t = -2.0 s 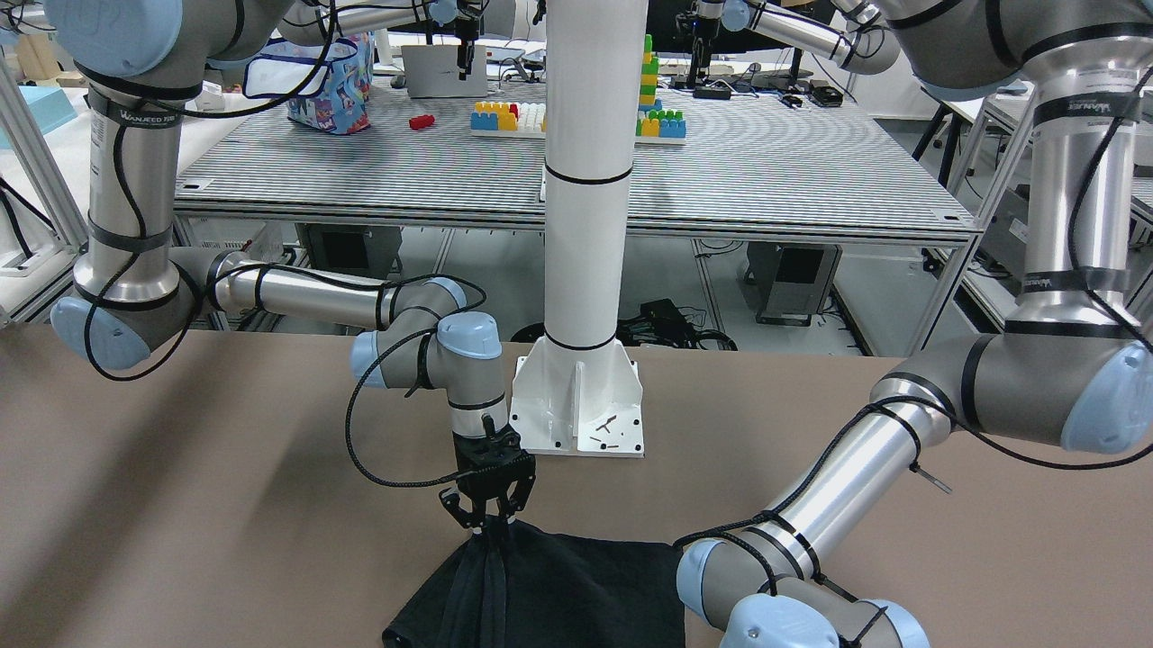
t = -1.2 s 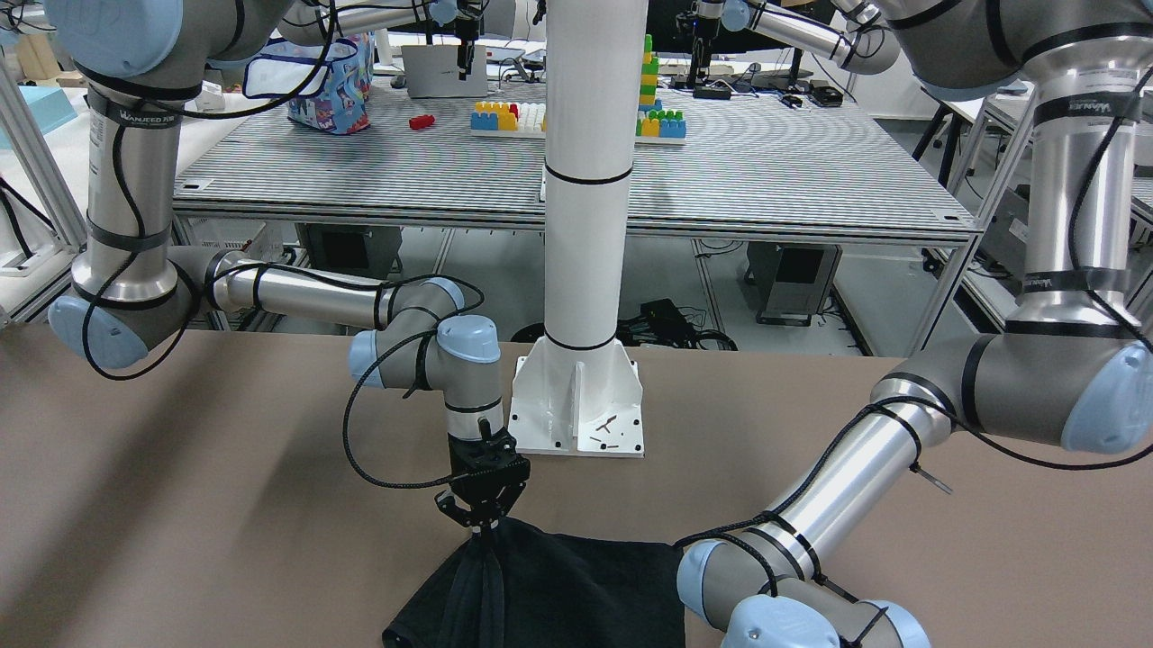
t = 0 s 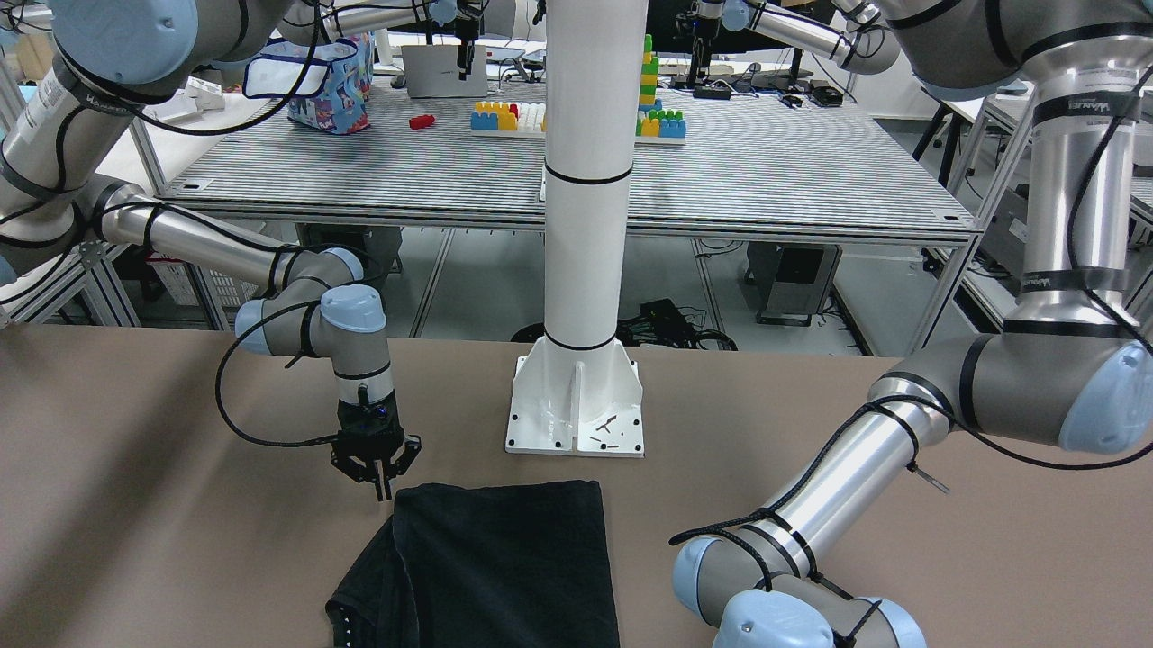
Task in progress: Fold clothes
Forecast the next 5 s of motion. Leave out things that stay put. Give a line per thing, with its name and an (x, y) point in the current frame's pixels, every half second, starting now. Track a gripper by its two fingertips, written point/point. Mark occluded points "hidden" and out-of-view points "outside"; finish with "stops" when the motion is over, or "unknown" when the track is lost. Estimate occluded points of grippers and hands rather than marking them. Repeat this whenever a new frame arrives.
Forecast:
left gripper: (378, 499)/(389, 499) (381, 544)/(404, 544) (384, 589)/(418, 589) (386, 617)/(427, 617) outside outside outside outside outside outside (378, 554)/(428, 561)

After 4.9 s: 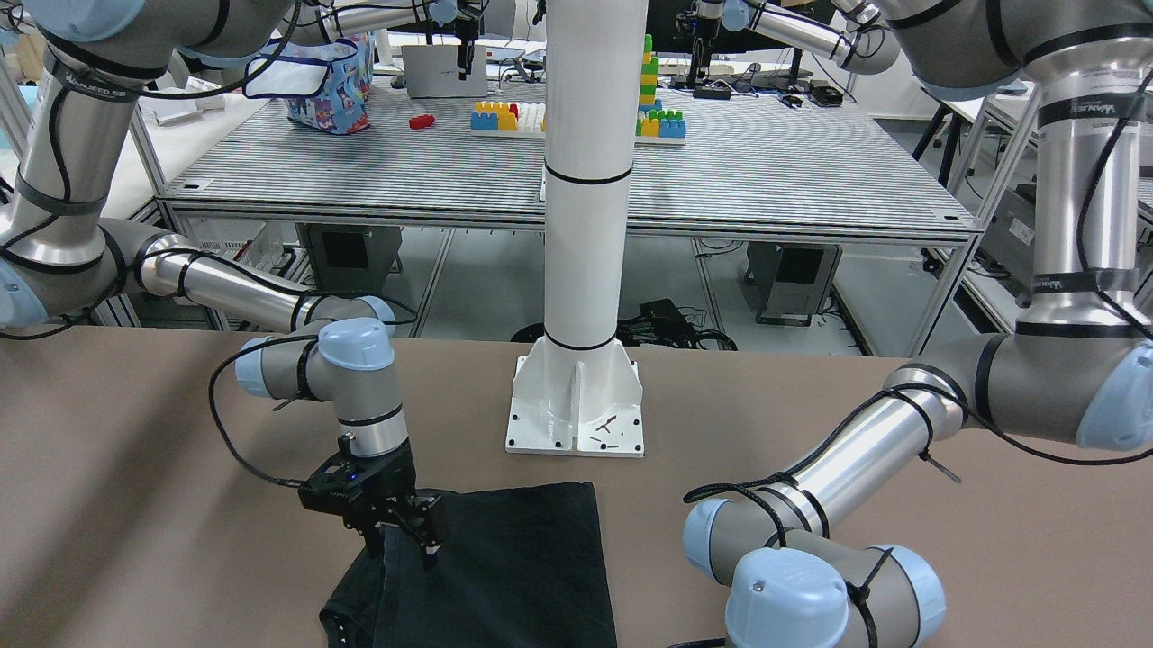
black shirt: (483, 576) (483, 576) (483, 576) (483, 576) (483, 576) (486, 576) (491, 573) (496, 567) (501, 562) stops
left gripper: (377, 558)/(431, 565) (382, 543)/(422, 547) (387, 529)/(414, 529) (392, 514)/(406, 511) (394, 514)/(404, 511) (413, 505)/(422, 501) (429, 489)/(438, 485) (436, 471)/(445, 467) (443, 452)/(452, 449) stops

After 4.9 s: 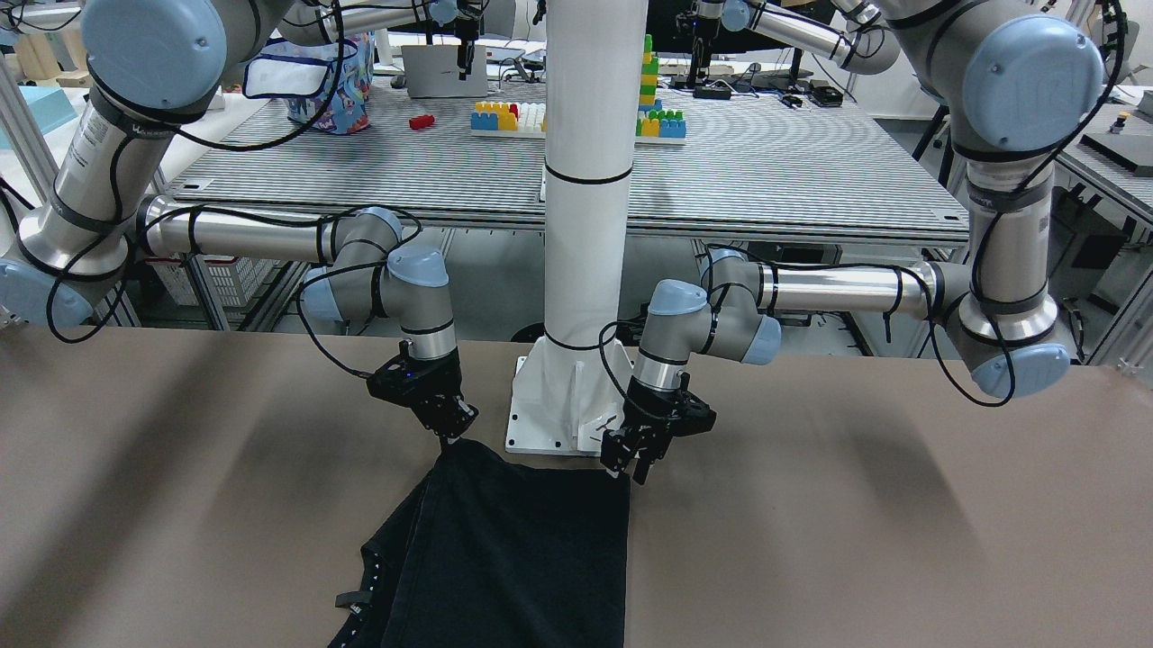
black shirt: (503, 560) (503, 560) (502, 559) (501, 557) (500, 563) (486, 582) (441, 613) (403, 635) (379, 638) (356, 640) (339, 643)
left gripper: (445, 446)/(454, 443) (445, 446)/(454, 443) (445, 447)/(454, 443) (445, 448)/(454, 444) (434, 471)/(443, 467) (416, 511)/(425, 506) outside outside outside outside outside
right gripper: (612, 477)/(640, 482) (614, 480)/(638, 486) (615, 479)/(636, 484) (618, 470)/(631, 474) (624, 486)/(633, 490) (631, 524)/(640, 529) outside outside outside outside outside

